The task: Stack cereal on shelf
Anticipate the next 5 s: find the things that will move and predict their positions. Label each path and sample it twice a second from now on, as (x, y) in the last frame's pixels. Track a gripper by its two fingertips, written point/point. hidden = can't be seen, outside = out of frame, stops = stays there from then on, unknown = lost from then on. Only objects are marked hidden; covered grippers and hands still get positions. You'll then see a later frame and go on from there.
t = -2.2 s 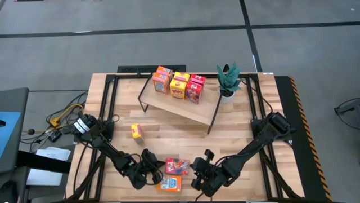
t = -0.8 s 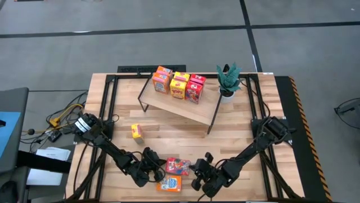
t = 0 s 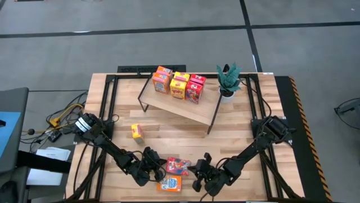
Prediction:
red cereal box: (178, 166) (178, 166) (178, 166) (179, 166) (182, 165) (190, 161) (187, 159) (187, 159) (187, 158) (186, 158) (183, 156)
robot's left gripper: (168, 161)/(168, 161) (168, 161)/(168, 161) (168, 161)/(168, 161) (168, 161)/(168, 161) (168, 161)/(168, 161) (170, 161)/(170, 161) (175, 150)/(175, 150) (178, 153)/(178, 153) stops
robot's right gripper: (187, 168)/(187, 168) (190, 168)/(190, 168) (188, 172)/(189, 171) (188, 168)/(188, 167) (194, 167)/(194, 166) (194, 167)/(195, 167) (194, 167)/(195, 167) (193, 165)/(194, 165) (193, 167)/(194, 166) (191, 168)/(191, 167) (186, 168)/(186, 167)

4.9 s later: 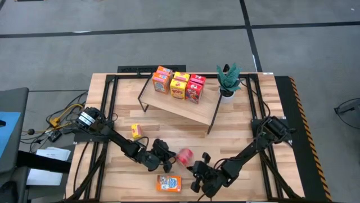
red cereal box: (184, 157) (179, 152) (187, 151) (190, 153) (193, 154) (195, 155) (194, 155) (192, 153) (188, 149) (185, 144) (184, 139)
robot's left gripper: (176, 154)/(176, 154) (176, 155)/(176, 155) (178, 155)/(178, 155) (179, 153)/(179, 153) (183, 146)/(183, 146) (188, 154)/(188, 154) (184, 153)/(184, 153) (181, 153)/(181, 153) stops
robot's right gripper: (187, 168)/(187, 168) (185, 168)/(186, 167) (185, 167)/(185, 165) (186, 166)/(187, 166) (185, 167)/(186, 165) (197, 167)/(198, 166) (205, 167)/(206, 166) (203, 161)/(203, 161) (202, 158)/(203, 158) (196, 156)/(197, 155) (193, 153)/(194, 153)

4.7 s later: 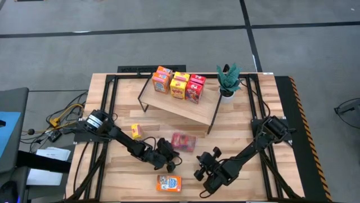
red cereal box: (183, 143) (184, 137) (185, 134) (184, 138) (184, 142) (184, 142) (184, 142) (184, 142) (184, 142) (185, 143) (182, 149)
robot's left gripper: (177, 154)/(177, 154) (178, 152)/(178, 152) (178, 152)/(178, 152) (178, 153)/(178, 153) (176, 155)/(176, 155) (173, 139)/(173, 139) (173, 141)/(173, 141) (175, 139)/(175, 139) (176, 139)/(176, 139) (176, 142)/(176, 142) (174, 144)/(174, 144)
robot's right gripper: (196, 156)/(196, 156) (192, 144)/(192, 143) (192, 137)/(192, 137) (194, 145)/(194, 144) (194, 148)/(194, 148) (194, 149)/(194, 148) (193, 150)/(194, 149) (192, 151)/(193, 150) (192, 151)/(193, 151) (192, 152)/(192, 151) (194, 159)/(194, 159)

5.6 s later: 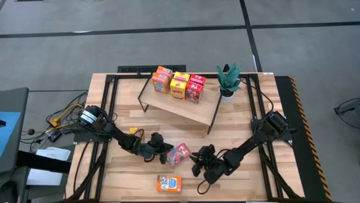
red cereal box: (178, 155) (178, 155) (179, 156) (180, 157) (180, 158) (180, 161) (178, 161) (180, 163) (181, 163) (183, 163) (184, 162)
robot's left gripper: (172, 147)/(172, 147) (175, 148)/(175, 148) (175, 148)/(175, 148) (175, 148)/(175, 148) (175, 148)/(175, 148) (178, 151)/(178, 151) (179, 152)/(179, 152) (179, 156)/(179, 156) (177, 162)/(177, 162) (180, 164)/(180, 164) (180, 165)/(180, 165)
robot's right gripper: (189, 156)/(191, 153) (184, 155)/(186, 153) (188, 155)/(189, 155) (186, 155)/(187, 154) (187, 160)/(187, 160) (187, 160)/(188, 159) (187, 162)/(188, 160) (187, 163)/(190, 152) (189, 172)/(192, 165) (185, 157)/(186, 156) (192, 154)/(193, 151)

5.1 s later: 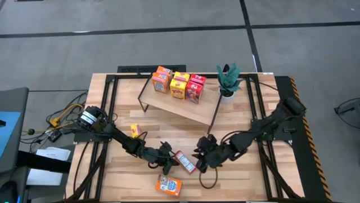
red cereal box: (184, 162) (184, 162) (184, 162) (184, 162) (185, 162) (190, 159) (198, 154) (203, 153) (203, 160) (203, 166) (203, 167)
robot's left gripper: (180, 165)/(180, 165) (179, 164)/(179, 164) (179, 165)/(179, 165) (179, 165)/(179, 165) (179, 165)/(179, 165) (179, 165)/(179, 165) (180, 166)/(180, 166) (182, 166)/(182, 166) (188, 156)/(188, 156) (188, 156)/(185, 162) (196, 157)/(192, 170)
robot's right gripper: (192, 156)/(194, 152) (181, 166)/(185, 156) (178, 166)/(182, 155) (179, 166)/(184, 156) (180, 162)/(183, 155) (187, 158)/(191, 153) (198, 151)/(203, 147) (202, 151)/(206, 147) (202, 158)/(205, 154) (204, 166)/(207, 161) (203, 166)/(206, 161)

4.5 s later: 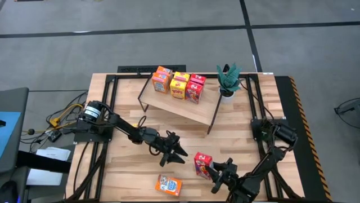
red cereal box: (203, 166) (203, 167) (203, 168) (203, 169) (203, 170) (201, 172) (199, 173) (196, 174) (195, 172) (193, 161) (191, 151)
robot's left gripper: (188, 156)/(185, 162) (196, 157)/(192, 170) (199, 156)/(195, 168) (198, 155)/(194, 167) (197, 157)/(194, 165) (196, 158)/(193, 166) (196, 161)/(192, 170) (196, 162)/(192, 170) (195, 163)/(192, 169) (194, 155)/(193, 161) (195, 142)/(193, 149)
robot's right gripper: (204, 166)/(207, 161) (203, 166)/(206, 161) (203, 168)/(206, 163) (203, 168)/(206, 164) (203, 169)/(205, 164) (201, 172)/(204, 167) (199, 172)/(202, 167) (195, 173)/(199, 168) (195, 174)/(199, 168) (204, 179)/(209, 168) (209, 176)/(214, 164)

